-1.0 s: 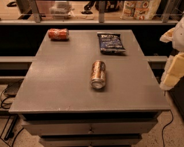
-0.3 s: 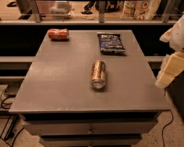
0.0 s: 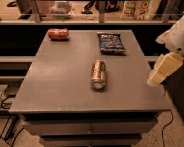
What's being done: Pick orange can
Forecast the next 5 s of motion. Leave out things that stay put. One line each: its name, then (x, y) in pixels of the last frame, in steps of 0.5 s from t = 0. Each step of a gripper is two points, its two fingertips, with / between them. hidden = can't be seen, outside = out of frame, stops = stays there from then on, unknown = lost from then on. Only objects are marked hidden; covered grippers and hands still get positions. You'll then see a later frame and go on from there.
orange can: (98, 74) (98, 74) (98, 74) (98, 74) (98, 74) (98, 74) (98, 74) (98, 74) (98, 74) (97, 73) (97, 68)
robot gripper: (151, 84)/(157, 40) (147, 84)/(154, 42) (134, 83)/(141, 42) (118, 82)/(127, 42) (110, 83)/(119, 43) (102, 83)/(111, 45) (97, 84)/(105, 47) (94, 85)/(102, 50) (93, 86)/(100, 54) (94, 87)/(98, 62) (94, 83)/(98, 61)

